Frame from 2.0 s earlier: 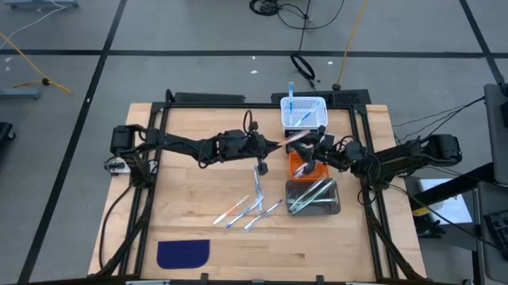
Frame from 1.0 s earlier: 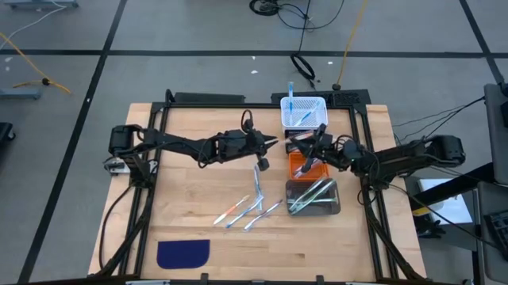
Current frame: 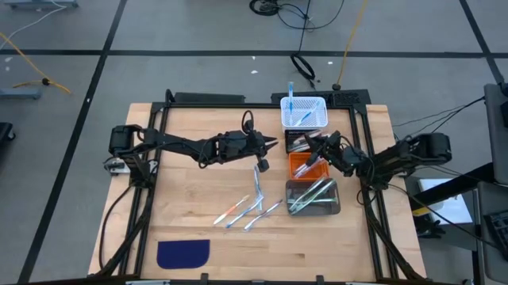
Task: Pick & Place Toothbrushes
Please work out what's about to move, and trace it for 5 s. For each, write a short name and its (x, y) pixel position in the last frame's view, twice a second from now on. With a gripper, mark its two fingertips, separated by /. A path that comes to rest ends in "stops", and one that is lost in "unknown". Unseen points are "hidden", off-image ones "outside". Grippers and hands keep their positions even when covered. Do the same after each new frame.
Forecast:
light blue toothbrush: (258, 189) (258, 189) (258, 189) (258, 189) (258, 189) (258, 189) (258, 189) (256, 182) (267, 167) (283, 152) (285, 152)
blue and white toothbrush: (245, 212) (245, 212) (245, 212) (245, 212) (245, 212) (245, 212) (245, 212) (223, 204) (214, 201) stops
orange and white toothbrush: (231, 210) (231, 210) (231, 210) (231, 210) (231, 210) (231, 210) (231, 210) (205, 201) (195, 197) stops
robot's left gripper: (277, 139)/(278, 142) (277, 139)/(278, 142) (277, 139)/(278, 142) (273, 147)/(274, 150) (253, 173)/(255, 175) (250, 175)/(256, 180) (253, 178)/(260, 183) (257, 176)/(257, 177) (270, 161)/(270, 161) (287, 148)/(287, 148) (289, 149)/(289, 150)
robot's right gripper: (305, 135)/(306, 134) (304, 134)/(308, 132) (308, 128)/(319, 122) (311, 125)/(321, 119) (303, 142)/(311, 132) (303, 145)/(310, 135) (303, 145)/(310, 134) (303, 145)/(310, 135) (301, 149)/(307, 138) (298, 153)/(301, 142) (292, 154)/(294, 142)

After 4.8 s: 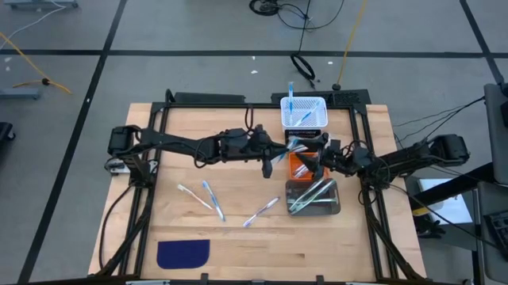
light blue toothbrush: (285, 151) (286, 154) (286, 154) (286, 148) (298, 129) (310, 109) (310, 108) (314, 123) stops
robot's left gripper: (288, 149)/(288, 149) (289, 151)/(289, 151) (289, 151)/(289, 152) (285, 142)/(287, 149) (283, 143)/(286, 152) (281, 149)/(284, 157) (281, 150)/(284, 159) (281, 151)/(284, 159) (275, 158)/(278, 167) (263, 188)/(265, 197) (258, 205)/(262, 213)
robot's right gripper: (296, 153)/(298, 141) (288, 152)/(290, 142) (289, 147)/(289, 146) (290, 141)/(291, 140) (303, 117)/(304, 117) (316, 100)/(317, 100) (315, 98)/(316, 98) (314, 97)/(319, 96) (309, 102)/(316, 97) (293, 132)/(297, 124) (289, 144)/(292, 135)

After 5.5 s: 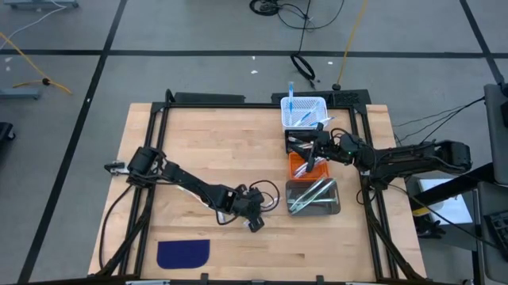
purple and white toothbrush: (261, 212) (257, 207) (260, 188) (272, 161) (280, 156) (286, 155) (285, 155) (294, 156) (307, 155) (312, 153) (315, 157)
robot's left gripper: (258, 209)/(261, 214) (257, 208)/(257, 208) (259, 188)/(259, 188) (270, 164)/(270, 164) (275, 154)/(275, 154) (281, 158)/(281, 158) (280, 154)/(282, 158) (278, 160)/(280, 166) (275, 162)/(277, 168) stops
robot's right gripper: (289, 145)/(292, 136) (289, 145)/(292, 137) (289, 146)/(292, 137) (289, 148)/(291, 140) (289, 149)/(290, 140) (291, 146)/(291, 139) (290, 146)/(290, 145) (302, 148)/(302, 147) (311, 149)/(311, 149) (318, 148)/(318, 147) (320, 151)/(321, 150)

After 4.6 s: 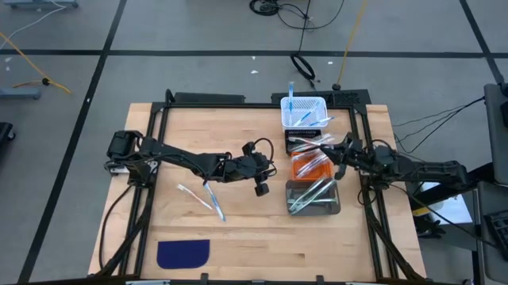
robot's left gripper: (274, 162)/(276, 169) (274, 162)/(276, 168) (274, 162)/(276, 168) (274, 162)/(276, 168) (274, 162)/(276, 168) (267, 166)/(270, 172) (220, 178)/(224, 182) (207, 193)/(213, 195) (204, 198)/(210, 199) (206, 199)/(214, 200) (211, 201)/(220, 202)
robot's right gripper: (320, 147)/(320, 146) (318, 152)/(319, 152) (316, 156)/(316, 155) (315, 158)/(317, 153) (317, 152)/(321, 144) (316, 159)/(318, 150) (315, 161)/(316, 152) stops

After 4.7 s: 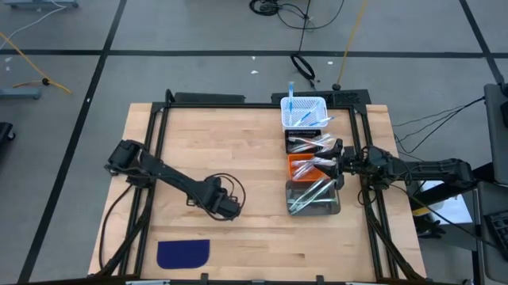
blue and white toothbrush: hidden hidden (231, 192) (252, 178) (276, 163) (281, 160) (282, 159) (286, 151) (295, 131) (303, 115) (310, 105)
robot's left gripper: (207, 201)/(217, 202) (214, 201)/(219, 202) (225, 195)/(226, 195) (267, 179)/(267, 180) (281, 166)/(281, 166) (281, 164)/(281, 164) (281, 160)/(281, 160) (279, 156)/(280, 158) (274, 152)/(278, 158) stops
robot's right gripper: (314, 164)/(314, 155) (314, 164)/(314, 155) (314, 164)/(314, 155) (310, 163)/(310, 156) (305, 162)/(304, 154) (290, 158)/(289, 150) (281, 156)/(281, 150) (281, 151)/(281, 151) (290, 132)/(290, 131) (306, 105)/(306, 104) (309, 100)/(310, 99)

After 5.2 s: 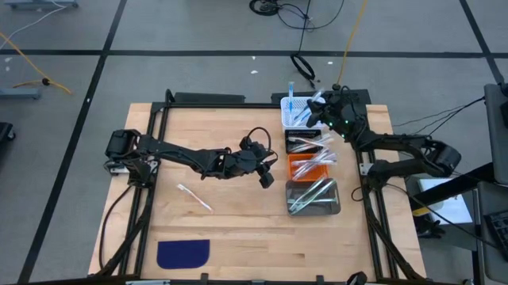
orange and white toothbrush: (195, 197) (195, 197) (195, 197) (195, 197) (195, 197) hidden hidden hidden (198, 196) (226, 180) (255, 165)
robot's left gripper: (274, 153)/(278, 159) (274, 153)/(278, 159) (271, 155)/(274, 160) (264, 163)/(267, 169) (224, 182)/(226, 188) (199, 193)/(199, 199) (193, 196)/(192, 202) (192, 195)/(191, 201) (193, 200)/(193, 202) (212, 193)/(212, 193) (256, 165)/(256, 166)
robot's right gripper: (308, 100)/(309, 100) (307, 100)/(310, 99) (308, 97)/(315, 94) (314, 97)/(320, 93) (301, 119)/(304, 113) (298, 127)/(300, 120) (298, 127)/(300, 120) (298, 127)/(300, 120) (298, 127)/(300, 120) (297, 129)/(299, 123) (294, 142)/(295, 135)

